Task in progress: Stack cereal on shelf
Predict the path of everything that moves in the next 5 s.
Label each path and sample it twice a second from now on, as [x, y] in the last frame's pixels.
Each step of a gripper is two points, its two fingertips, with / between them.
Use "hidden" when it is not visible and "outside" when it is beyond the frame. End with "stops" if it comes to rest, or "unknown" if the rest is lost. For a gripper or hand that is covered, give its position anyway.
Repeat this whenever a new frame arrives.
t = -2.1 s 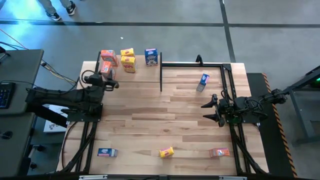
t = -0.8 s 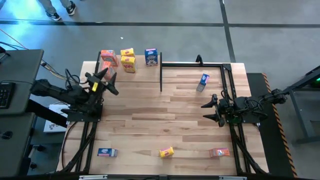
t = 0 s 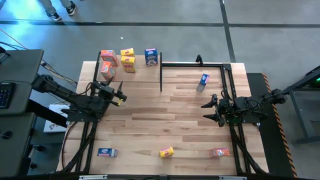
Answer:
robot's left gripper: [114, 77]/[122, 81] [112, 75]/[121, 79] [110, 74]/[118, 76] [109, 73]/[118, 75] [112, 72]/[121, 75] [103, 59]/[113, 63] [93, 48]/[104, 52] [109, 53]/[119, 57] [132, 64]/[138, 72] [121, 63]/[128, 68] [109, 62]/[116, 65]

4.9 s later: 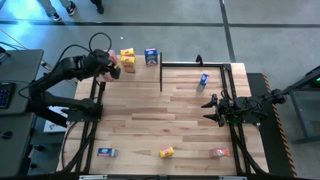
robot's left gripper: [111, 62]/[118, 66] [102, 62]/[110, 65] [101, 64]/[109, 66] [103, 64]/[111, 67] [102, 66]/[110, 68] [104, 67]/[109, 69] [103, 66]/[107, 70] [108, 66]/[110, 71] stops

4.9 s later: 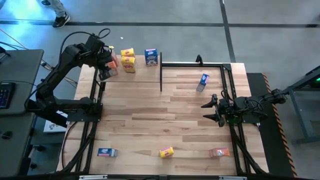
robot's left gripper: [108, 64]/[110, 69] [108, 63]/[110, 68] [105, 61]/[109, 68] [102, 58]/[106, 65] [100, 65]/[104, 72] [105, 71]/[110, 77] [106, 73]/[110, 79] [106, 73]/[111, 78] [105, 72]/[110, 78] [104, 75]/[110, 80] [102, 73]/[108, 78]

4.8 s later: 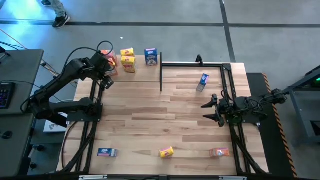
robot's left gripper: [103, 73]/[108, 79] [100, 76]/[106, 81] [106, 77]/[111, 82] [108, 75]/[113, 80] [105, 75]/[110, 81] [104, 75]/[109, 80] [103, 73]/[109, 79] [102, 72]/[108, 78] [104, 75]/[109, 81] [112, 78]/[117, 84] [126, 77]/[129, 83]

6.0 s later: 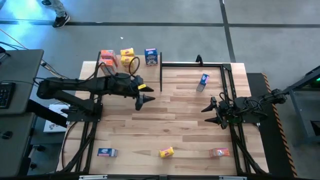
robot's right gripper: [204, 120]/[201, 112] [204, 116]/[201, 108] [206, 117]/[203, 108] [216, 106]/[213, 97] [232, 92]/[229, 82] [234, 66]/[238, 58] [228, 56]/[236, 52] [219, 59]/[226, 55] [212, 77]/[218, 71] [205, 80]/[213, 79] [203, 79]/[211, 81]

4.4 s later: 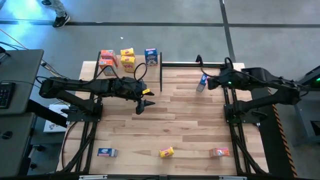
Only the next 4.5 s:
blue cereal box: [202, 82] [202, 82] [202, 82] [202, 82] [202, 82] [202, 82] [202, 83] [202, 85] [201, 87] [198, 93]
robot's right gripper: [207, 79]/[214, 78] [204, 79]/[212, 80] [201, 81]/[209, 83] [201, 80]/[209, 83] [201, 78]/[209, 81] [199, 80]/[207, 82] [200, 81]/[206, 82] [201, 82]/[205, 83] [197, 88]/[202, 87] [195, 94]/[199, 92]

